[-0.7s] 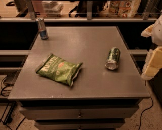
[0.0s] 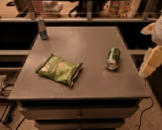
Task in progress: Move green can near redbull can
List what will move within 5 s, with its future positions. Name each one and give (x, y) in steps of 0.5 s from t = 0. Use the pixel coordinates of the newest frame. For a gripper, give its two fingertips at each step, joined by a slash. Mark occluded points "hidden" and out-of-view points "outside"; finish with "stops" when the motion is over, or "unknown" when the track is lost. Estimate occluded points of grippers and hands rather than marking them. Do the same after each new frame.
green can: (113, 58) (113, 58) (113, 58) (113, 58) (113, 58) (113, 58) (112, 58) (111, 57) (109, 48) (108, 38) (107, 31)
robot gripper: (143, 75)/(142, 32) (139, 73)/(141, 31) (136, 71)/(139, 31) (126, 71)/(130, 36) (118, 70)/(124, 39) (112, 69)/(119, 42) (108, 69)/(115, 46) (107, 69)/(112, 51) (107, 61)/(110, 45) (107, 51)/(109, 35) (106, 44)/(108, 28)

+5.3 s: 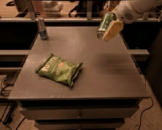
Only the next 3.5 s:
green can: (106, 26) (91, 25) (72, 24) (59, 25) (59, 27) (56, 32) (53, 35) (51, 35)
robot gripper: (105, 39)/(107, 24) (90, 37)/(93, 23) (70, 35)/(73, 22) (57, 35)/(60, 24) (57, 36)/(59, 25) (53, 40)/(57, 29) (49, 43)/(53, 32) (47, 43)/(51, 33)

